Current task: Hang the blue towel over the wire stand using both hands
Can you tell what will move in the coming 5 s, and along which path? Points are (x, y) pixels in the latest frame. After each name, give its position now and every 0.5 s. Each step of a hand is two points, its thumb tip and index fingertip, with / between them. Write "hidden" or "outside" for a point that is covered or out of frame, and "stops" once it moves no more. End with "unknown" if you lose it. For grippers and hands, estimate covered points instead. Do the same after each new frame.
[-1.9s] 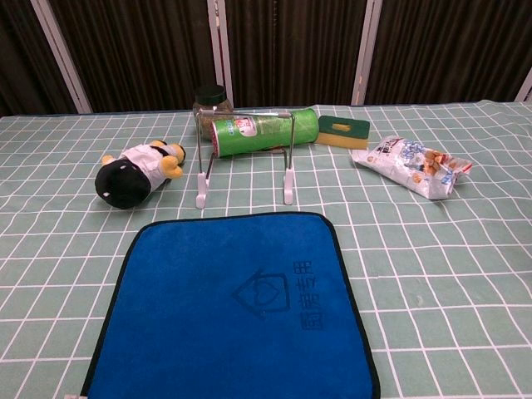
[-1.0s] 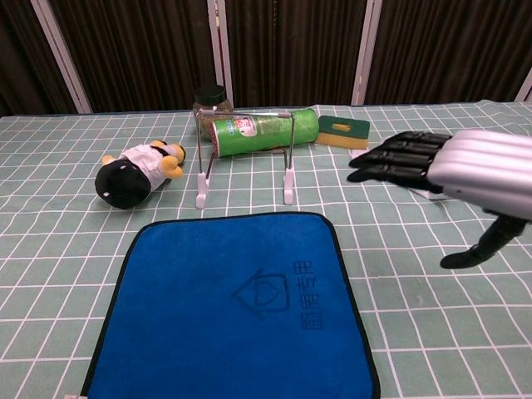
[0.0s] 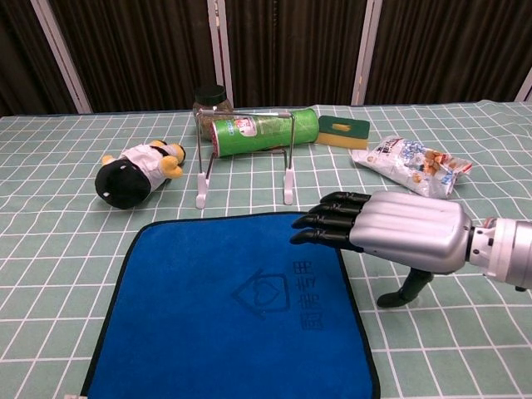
left robot hand: outside outside outside outside outside outside (26, 237)/(62, 200) (82, 295)/(123, 258) (115, 309)/(153, 279) (118, 309)/(151, 282) (103, 311)/(137, 281)
right robot hand: (378, 303)/(290, 241) (357, 305)/(271, 239) (336, 298)/(259, 241) (323, 288)/(285, 269) (318, 281)/(306, 283) (316, 276)/(308, 282) (317, 271)/(308, 278) (320, 266)/(311, 273) stops

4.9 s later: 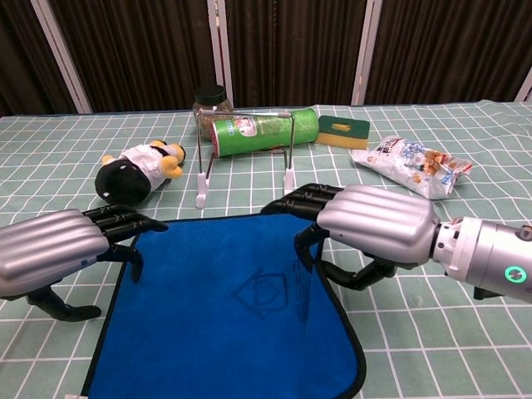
blue towel: (225, 308) (226, 308) (227, 307) (234, 294) (240, 210) (237, 118) (231, 60) (236, 50) (244, 92) (247, 120) (249, 131)
left robot hand: (100, 312)/(136, 280) (114, 308)/(145, 284) (129, 296)/(152, 282) (141, 258)/(155, 252) (145, 158)/(154, 153) (138, 66)/(146, 59) (131, 16)/(140, 13) (128, 18)/(136, 11) (143, 69)/(151, 58) (154, 100)/(166, 86) (161, 113)/(174, 91)
right robot hand: (318, 264)/(310, 271) (318, 265)/(309, 272) (320, 263)/(311, 269) (323, 230)/(313, 236) (321, 118)/(309, 124) (322, 23)/(310, 25) (323, 0)/(311, 0) (328, 0)/(317, 0) (336, 37)/(327, 32) (327, 61)/(319, 53) (326, 71)/(316, 65)

